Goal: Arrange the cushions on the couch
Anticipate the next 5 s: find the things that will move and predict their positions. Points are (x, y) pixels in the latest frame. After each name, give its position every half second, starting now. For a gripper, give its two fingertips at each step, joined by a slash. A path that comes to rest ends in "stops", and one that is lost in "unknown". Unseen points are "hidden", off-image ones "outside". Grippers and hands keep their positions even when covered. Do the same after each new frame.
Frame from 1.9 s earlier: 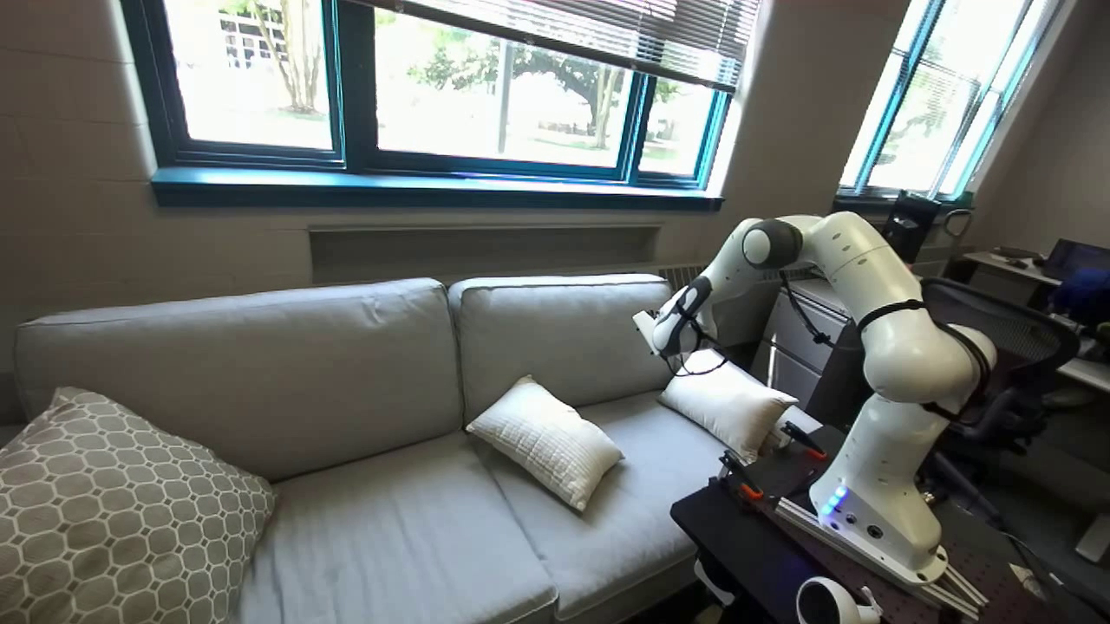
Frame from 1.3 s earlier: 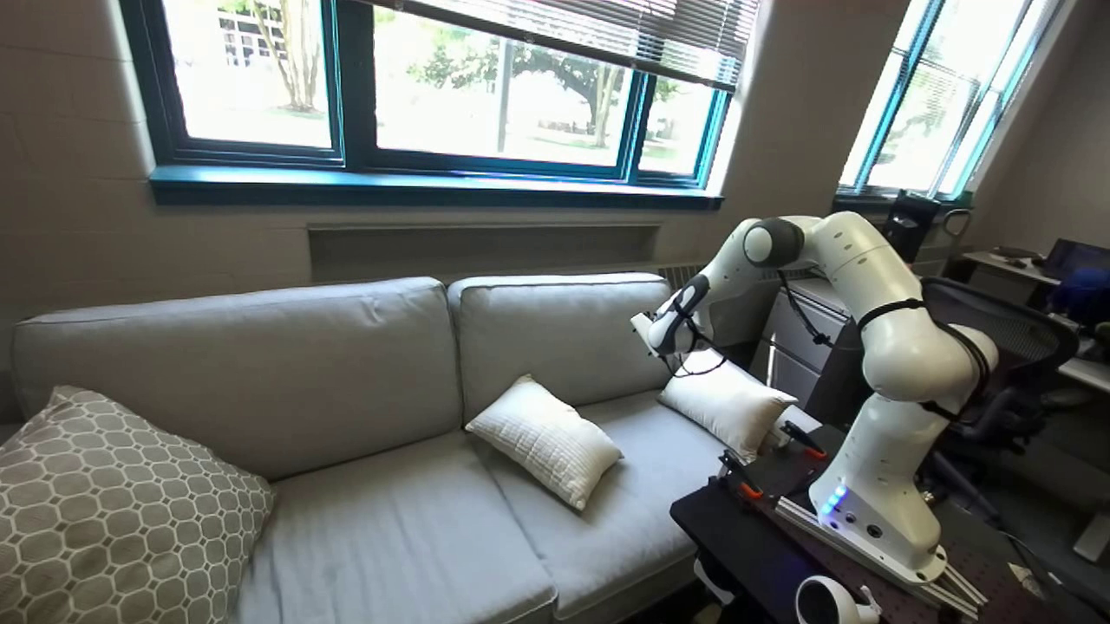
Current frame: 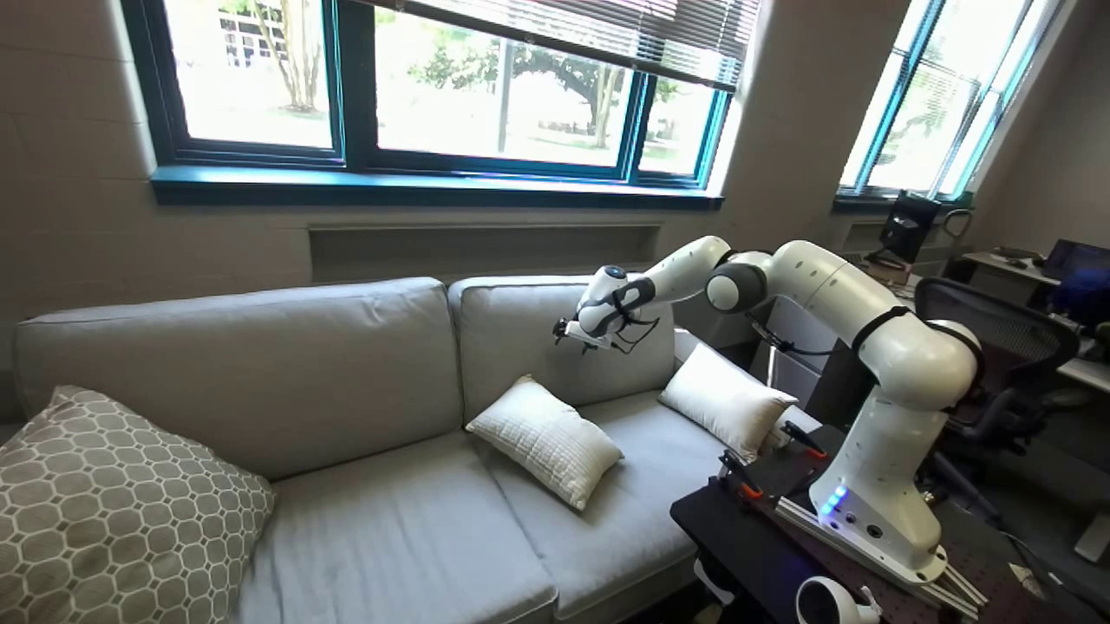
gripper: (582, 350)/(557, 342) (582, 360)/(556, 355) (579, 385)/(555, 387) (577, 386)/(555, 389) (580, 391)/(557, 394) (586, 410)/(564, 415) (584, 416)/(565, 416) (583, 419)/(568, 419) (585, 424)/(572, 423) stops

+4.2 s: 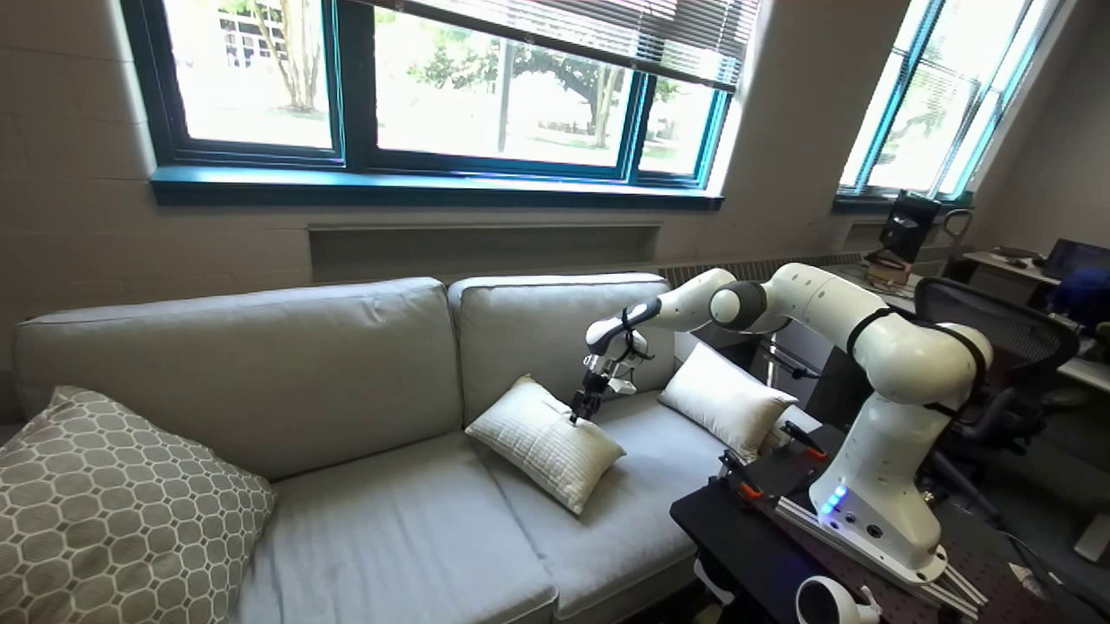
small white quilted cushion: (545, 444) (544, 443) (543, 442) (543, 442) (543, 442) (558, 441) (610, 445) (672, 453) (726, 431) (702, 407) (665, 384)
gripper: (585, 424)/(573, 425) (580, 426)/(575, 427) (576, 424)/(575, 424) (566, 414)/(565, 413) (570, 418)/(569, 418) (589, 426)/(587, 425) (633, 436)/(631, 435) (678, 426)/(677, 425) (729, 401)/(728, 400) (689, 371)/(687, 370) (656, 341)/(655, 340)

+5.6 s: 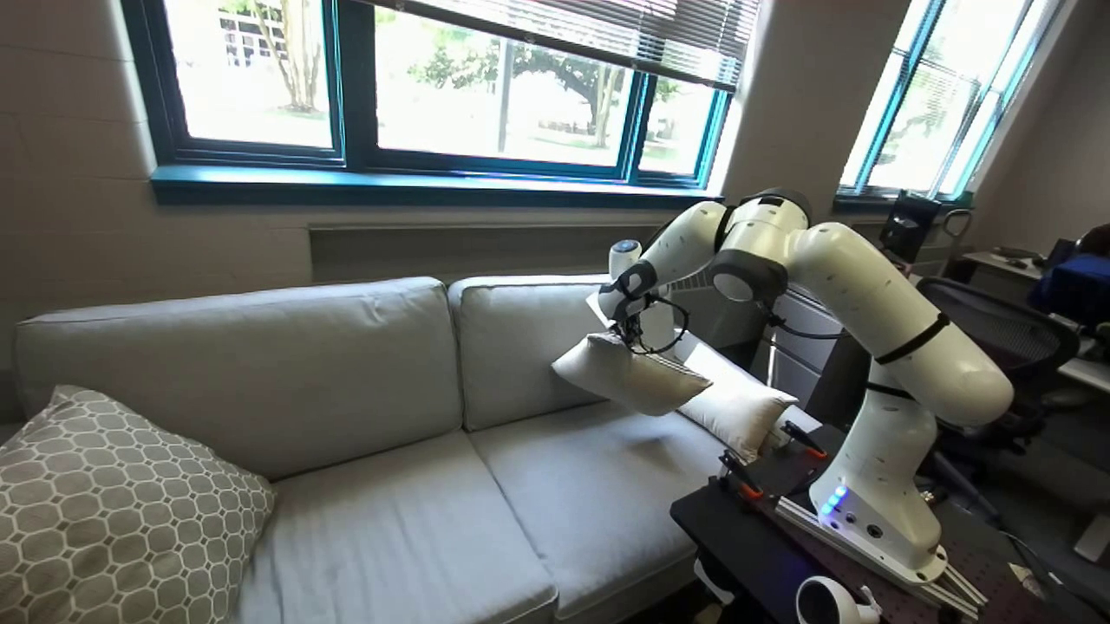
small white quilted cushion: (631, 374) (588, 364) (583, 362) (597, 365) (590, 378) (598, 406) (619, 428) (639, 433) (632, 424) (669, 412) (689, 435)
gripper: (630, 339)/(629, 338) (600, 331)/(599, 330) (597, 331)/(597, 330) (609, 336)/(609, 335) (608, 346)/(607, 346) (621, 377)/(620, 376) (652, 410)/(651, 409) (675, 419)/(675, 419) (667, 406)/(668, 406) (670, 372)/(671, 372) (697, 409)/(699, 408)

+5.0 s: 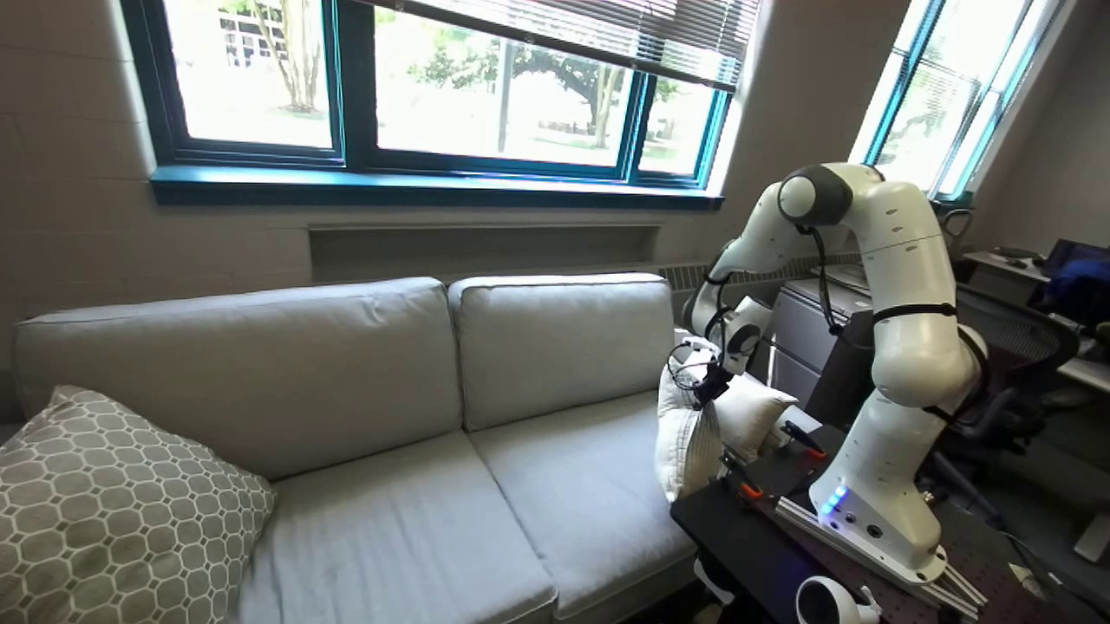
small white quilted cushion: (689, 435) (677, 408) (661, 373) (650, 374) (638, 376) (643, 387) (656, 395) (660, 397) (715, 387) (692, 416) (677, 429)
gripper: (697, 409)/(699, 408) (677, 372)/(678, 372) (667, 346)/(667, 345) (663, 347)/(662, 347) (654, 347)/(653, 346) (655, 360)/(654, 360) (668, 367)/(667, 367) (680, 371)/(680, 371) (734, 352)/(733, 353) (783, 322)/(783, 322) (797, 304)/(786, 306)

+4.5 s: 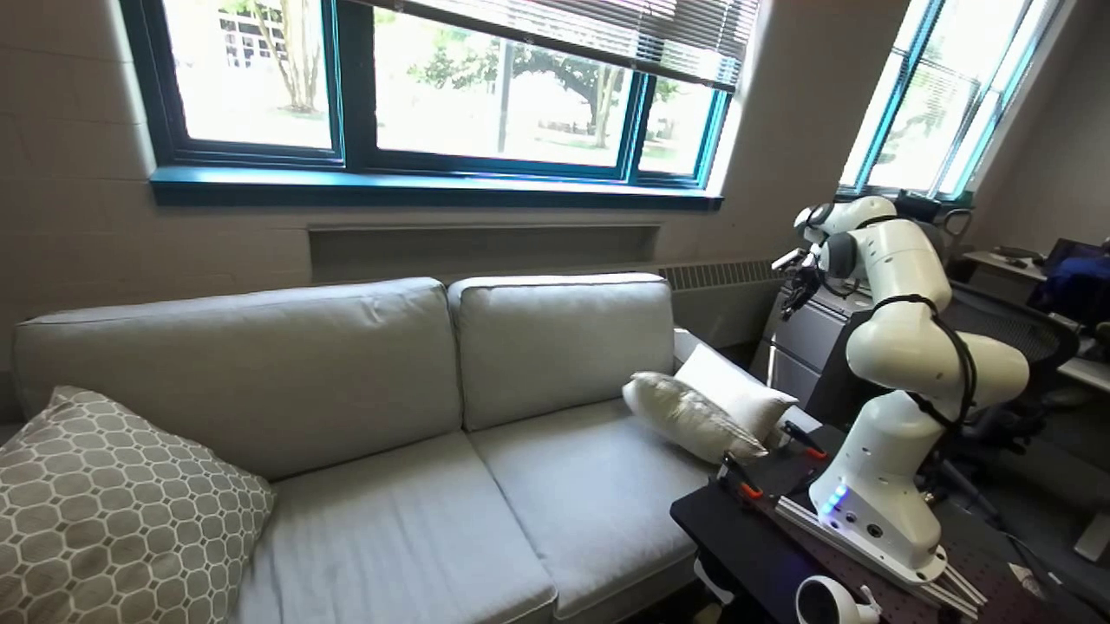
small white quilted cushion: (690, 418) (676, 430) (661, 442) stops
gripper: (784, 320)/(784, 321) (798, 304)/(786, 306) (784, 299)/(761, 304) (788, 300)/(764, 305) (777, 307)/(753, 313) (742, 324)/(719, 335) (721, 329)/(700, 345) (716, 331)/(696, 347) (663, 347)/(651, 357) (623, 384)/(624, 388) (624, 387)/(627, 391)

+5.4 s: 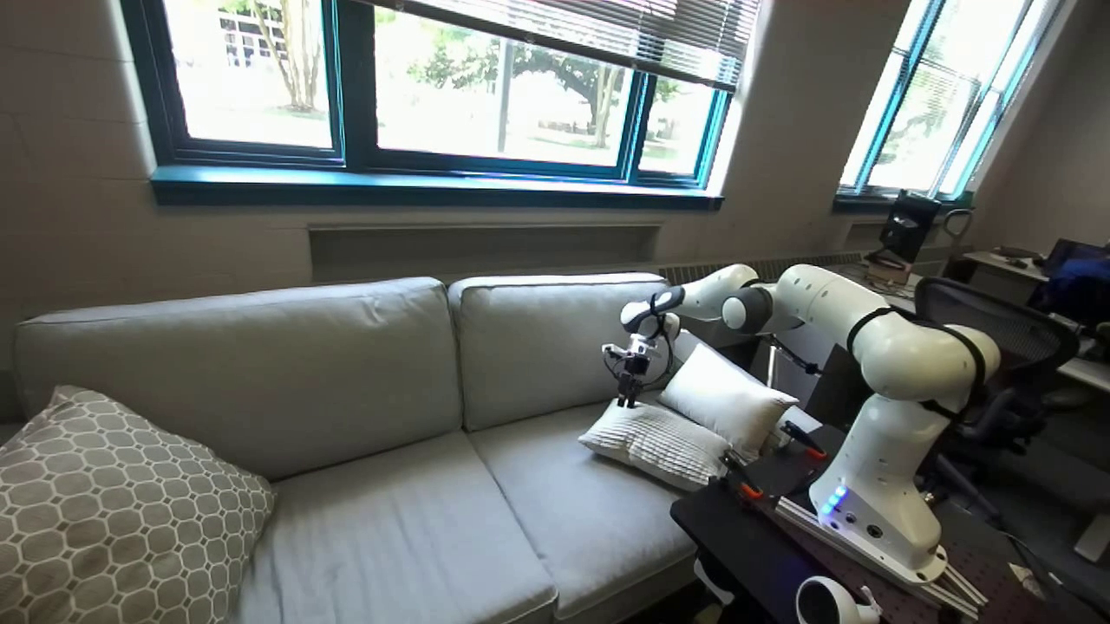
small white quilted cushion: (661, 444) (662, 445) (664, 444) (669, 441) (674, 434) (681, 424) (688, 413) (695, 409) (677, 423) (659, 432) (663, 426)
gripper: (622, 406)/(630, 407) (633, 430)/(644, 431) (640, 433)/(647, 434) (645, 427)/(645, 427) (661, 409)/(661, 409) (685, 391)/(685, 391) (688, 390)/(688, 390) (690, 387)/(691, 387) (701, 381)/(705, 381) (689, 375)/(703, 372) (665, 369)/(683, 365)

